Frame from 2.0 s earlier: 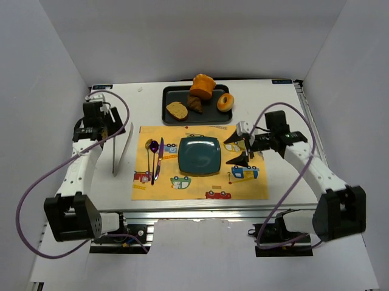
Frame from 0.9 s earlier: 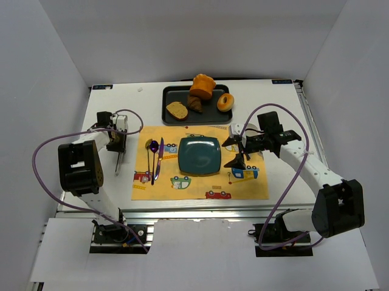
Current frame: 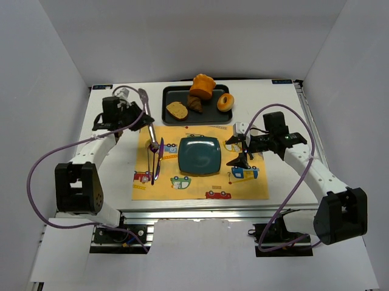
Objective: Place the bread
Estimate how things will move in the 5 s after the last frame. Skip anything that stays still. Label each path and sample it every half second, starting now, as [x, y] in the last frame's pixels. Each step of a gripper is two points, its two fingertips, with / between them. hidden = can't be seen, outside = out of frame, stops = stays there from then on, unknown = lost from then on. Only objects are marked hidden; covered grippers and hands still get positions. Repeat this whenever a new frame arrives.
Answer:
metal tongs: [148, 117] [177, 117] [189, 120] [190, 121] [191, 122] [191, 122] [192, 122] stops
robot's left gripper: [151, 122]/[154, 120] [179, 119]/[184, 116] [192, 124]/[196, 119] [192, 123]/[195, 117] [193, 127]/[196, 120] [194, 128]/[197, 121] [194, 127]/[197, 119] [195, 127]/[198, 119] [196, 125]/[199, 117] [197, 124]/[199, 116] [198, 122]/[199, 117]
robot's right gripper: [226, 163]/[225, 144] [228, 164]/[229, 145] [229, 165]/[230, 145] [230, 164]/[232, 145] [231, 166]/[232, 146] stops

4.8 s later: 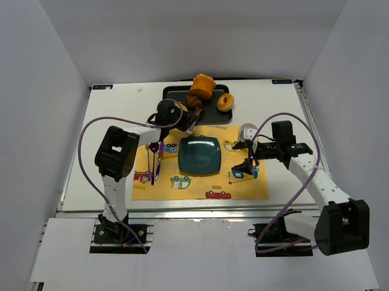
metal tongs: [194, 120] [194, 121] [194, 125] [191, 143] [180, 170] [179, 175] [177, 176] [179, 154] [144, 137] [132, 142] [120, 147]
brown croissant: [194, 102] [195, 103] [198, 105] [203, 117] [199, 142] [197, 150] [196, 152] stops
robot's left gripper: [198, 123]/[199, 117] [198, 122]/[199, 119] [197, 127]/[199, 123] [191, 146]/[194, 144] [180, 175]/[183, 173] [178, 179]/[184, 176] [176, 182]/[182, 179] [184, 158]/[186, 157] [134, 139]/[137, 139] [117, 150]/[121, 150] [107, 152]/[124, 147]
robot's right gripper: [231, 167]/[232, 149] [231, 168]/[232, 149] [231, 168]/[232, 149] [233, 168]/[234, 148] [233, 165]/[234, 145] [233, 166]/[234, 146] [233, 166]/[234, 146] [233, 166]/[234, 146] [233, 165]/[234, 146] [234, 153]/[240, 136] [237, 135]/[250, 123]

